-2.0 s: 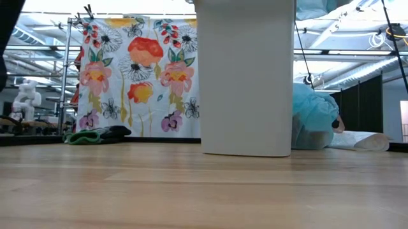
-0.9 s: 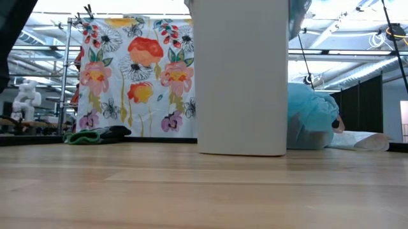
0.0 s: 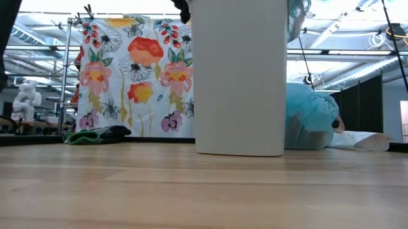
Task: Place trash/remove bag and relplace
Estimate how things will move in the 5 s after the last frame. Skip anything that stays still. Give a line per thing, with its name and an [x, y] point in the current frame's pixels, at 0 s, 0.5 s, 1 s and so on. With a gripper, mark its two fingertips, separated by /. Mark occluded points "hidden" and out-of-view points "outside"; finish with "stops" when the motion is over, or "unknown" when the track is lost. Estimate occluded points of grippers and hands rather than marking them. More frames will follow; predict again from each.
white trash bin: [238, 66] [234, 66] [230, 67] [225, 68] stops
empty light blue bin liner: [257, 8] [251, 11] [245, 14] [239, 18] stops
robot's left gripper: [211, 13]/[211, 13] [211, 15]/[211, 15] [211, 37]/[211, 37] [205, 56]/[205, 56] [200, 50]/[200, 50] [187, 31]/[187, 31] [173, 28]/[173, 28] [158, 28]/[158, 27] [168, 20]/[168, 20] [177, 24]/[177, 24] [171, 18]/[171, 18]
robot's right gripper: [288, 15]/[288, 15] [293, 22]/[293, 22] [289, 37]/[289, 37] [280, 63]/[280, 63] [283, 51]/[283, 51] [290, 21]/[290, 21] outside outside outside outside outside

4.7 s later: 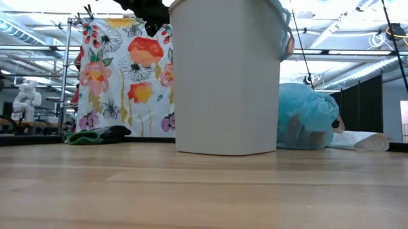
robot's left gripper: [176, 20]/[176, 20] [166, 19]/[166, 19] [156, 12]/[156, 12] [146, 20]/[146, 20] [144, 24]/[144, 24] stops

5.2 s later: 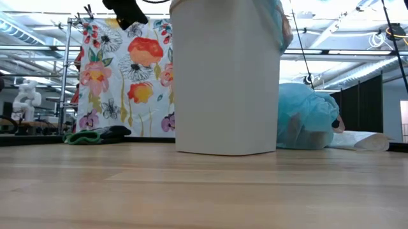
white trash bin: [226, 68] [226, 68] [225, 68] [222, 68] [219, 69] stops
empty light blue bin liner: [236, 15] [236, 15] [235, 15] [230, 15] [224, 16] [221, 18] stops
robot's left gripper: [144, 24]/[144, 24] outside [180, 5]/[180, 5] [172, 12]/[172, 12] [168, 9]/[168, 9] [164, 5]/[164, 5] [164, 8]/[164, 8] [158, 14]/[158, 14] [157, 14]/[157, 14] [164, 6]/[164, 6] [149, 23]/[149, 23]

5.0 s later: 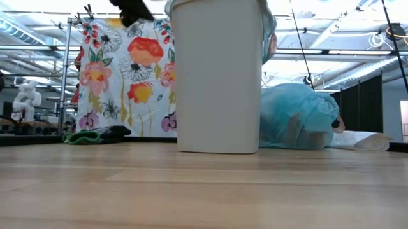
white trash bin: [217, 70] [217, 70] [219, 70] [218, 70] [216, 70] [216, 70] [216, 70] [217, 71] [218, 72] [219, 72] [209, 73]
empty light blue bin liner: [221, 18] [221, 18] [222, 18] [221, 20] [219, 21] [219, 22] [219, 22] [219, 26] [220, 30] [220, 31] [210, 32]
robot's left gripper: [149, 23]/[149, 23] [170, 4]/[170, 4] [171, 6]/[171, 6] [167, 12]/[167, 12] [159, 37]/[159, 37] [150, 20]/[150, 20] [166, 27]/[166, 27] [173, 53]/[173, 53] [166, 48]/[166, 48] [156, 31]/[156, 31] [142, 32]/[142, 32]
robot's right gripper: outside outside outside [261, 13]/[261, 13] [257, 25]/[257, 25] outside [261, 6]/[261, 6] [254, 29]/[254, 29] [260, 13]/[260, 13] [289, 22]/[289, 22] [244, 28]/[244, 28]

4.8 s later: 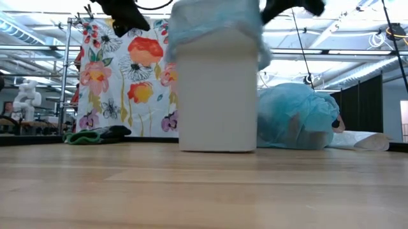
white trash bin: [217, 72] [198, 74] [187, 76] stops
empty light blue bin liner: [217, 31] [200, 34] [189, 36] stops
robot's left gripper: [150, 29]/[150, 29] [134, 28]/[134, 28] [115, 38]/[115, 38] [95, 87]/[95, 87] [79, 115]/[79, 115] [104, 97]/[103, 96] stops
robot's right gripper: [265, 26]/[265, 26] [233, 43]/[233, 43] [258, 35]/[258, 35] [253, 72]/[253, 72] [261, 86]/[261, 86] [260, 84]/[260, 84] [283, 85]/[283, 85] [297, 65]/[297, 65] [314, 69]/[314, 69] [320, 89]/[320, 89] [320, 89]/[320, 89]

